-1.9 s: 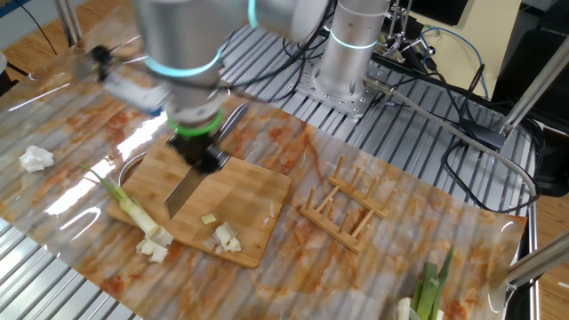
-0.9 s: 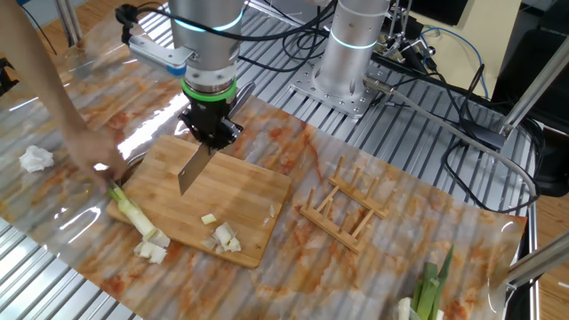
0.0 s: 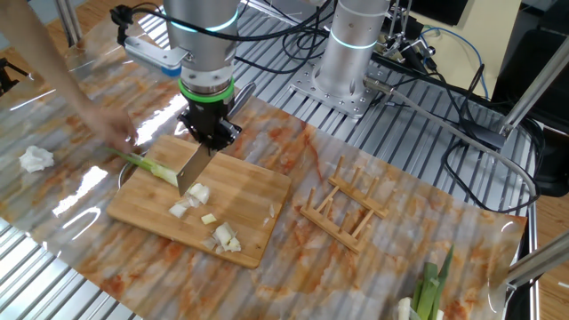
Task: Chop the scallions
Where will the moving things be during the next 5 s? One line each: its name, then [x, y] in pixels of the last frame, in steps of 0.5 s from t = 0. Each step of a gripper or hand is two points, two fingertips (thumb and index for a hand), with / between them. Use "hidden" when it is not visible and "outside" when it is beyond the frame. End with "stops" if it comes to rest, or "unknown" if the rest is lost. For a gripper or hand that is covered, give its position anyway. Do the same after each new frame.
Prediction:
steel kitchen knife: [215, 139] [206, 136] [194, 140] [189, 145] [185, 161] [183, 167] [182, 165] [184, 156] [183, 153] stops
gripper: [212, 153]/[211, 153] [202, 150]/[202, 150] [191, 153]/[190, 153] [188, 158]/[187, 158] [184, 179]/[183, 179] [184, 181]/[184, 181] [180, 180]/[180, 180] [185, 169]/[184, 168] [183, 166]/[183, 166] [183, 163]/[182, 163] [185, 169]/[185, 169]

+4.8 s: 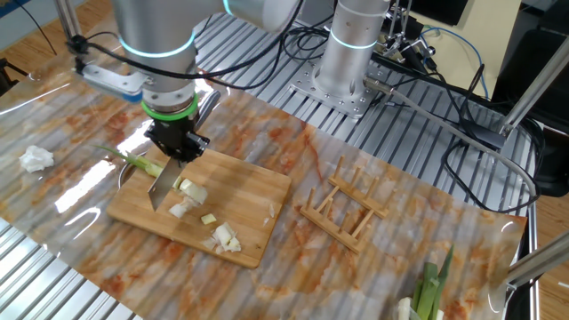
steel kitchen knife: [182, 150] [184, 152] [187, 155] [180, 150] [167, 143] [165, 145] [166, 145] [167, 147] [170, 151] stops
gripper: [183, 164]/[182, 164] [186, 169]/[186, 169] [186, 169]/[185, 169] [183, 168]/[183, 168] [166, 157]/[166, 157] [165, 157]/[165, 157] [166, 158]/[166, 158] [167, 158]/[166, 158] [167, 157]/[167, 157] [173, 170]/[173, 170] [173, 167]/[172, 166]

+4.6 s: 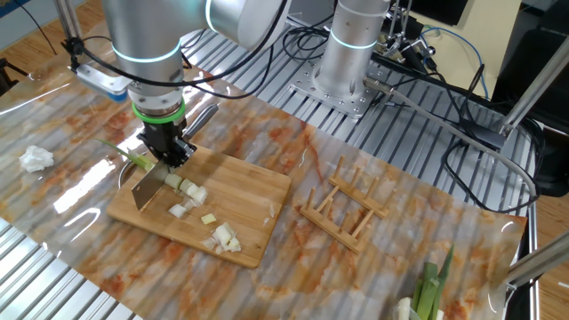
steel kitchen knife: [173, 156] [173, 152] [171, 146] [166, 141] [158, 137] [155, 137] [158, 140] [159, 148] [160, 153] [163, 145] [169, 142]
gripper: [172, 169]/[172, 169] [171, 166]/[171, 166] [173, 159]/[173, 159] [165, 154]/[165, 153] [159, 151]/[158, 151] [156, 151]/[155, 151] [157, 152]/[157, 152] [160, 168]/[160, 168] [160, 168]/[160, 168] [163, 157]/[163, 157] [167, 156]/[167, 155]

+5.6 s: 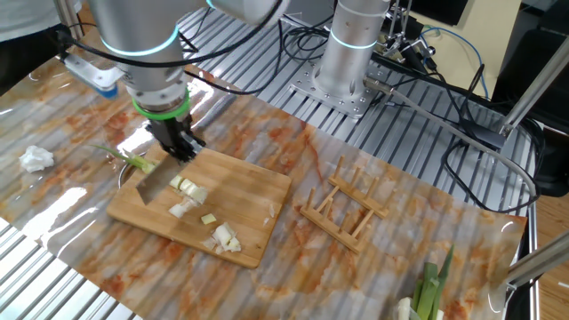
steel kitchen knife: [182, 147] [190, 149] [190, 148] [187, 151] [183, 153] [182, 156] [182, 156] [182, 149] [176, 143] [172, 139] [172, 136]
scallion stalk: [158, 172] [158, 172] [158, 172] [158, 172] [158, 172] [158, 172] [158, 172] [158, 172] [158, 172] [167, 177] [174, 180]
human hand: outside outside outside outside [31, 34]/[43, 50] [41, 49]/[52, 71] [45, 56]/[58, 75] [41, 58]/[53, 76] [85, 119]/[90, 137] [116, 149]/[115, 161] [124, 151]/[122, 164]
gripper: [182, 162]/[182, 161] [193, 162]/[193, 162] [188, 160]/[187, 160] [182, 161]/[182, 161] [181, 165]/[181, 165] [184, 170]/[184, 170] [183, 169]/[183, 169] [182, 161]/[182, 161] [174, 156]/[174, 155] [172, 151]/[171, 151] [173, 150]/[173, 150]

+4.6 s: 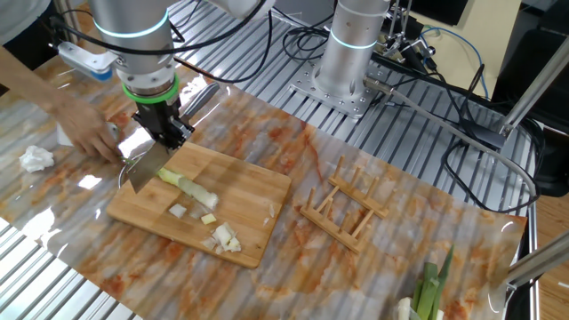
steel kitchen knife: [172, 138] [173, 136] [175, 138] [176, 141] [177, 146] [179, 157] [178, 159] [177, 151] [175, 152] [172, 161] [169, 169]
gripper: [171, 151]/[171, 151] [174, 150]/[174, 150] [175, 151]/[174, 151] [176, 156]/[175, 155] [177, 160]/[176, 160] [178, 175]/[178, 175] [177, 174]/[177, 174] [175, 166]/[175, 166] [174, 156]/[174, 156] [178, 163]/[178, 163] [178, 172]/[178, 171]

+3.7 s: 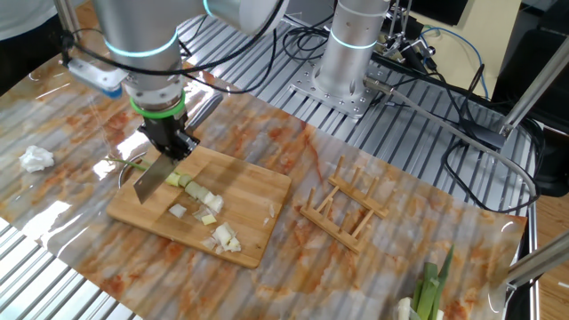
steel kitchen knife: [177, 148] [174, 156] [171, 164] [168, 172] [165, 180] [162, 189] [159, 197] [156, 205] [153, 212] [152, 212] [160, 183]
gripper: [176, 161]/[175, 161] [175, 155]/[175, 155] [179, 170]/[178, 170] [178, 172]/[178, 172] [174, 178]/[174, 178] [169, 190]/[169, 190] [160, 208]/[160, 208] [155, 222]/[154, 222] [152, 230]/[151, 230] [151, 232]/[151, 232] [161, 200]/[161, 199]

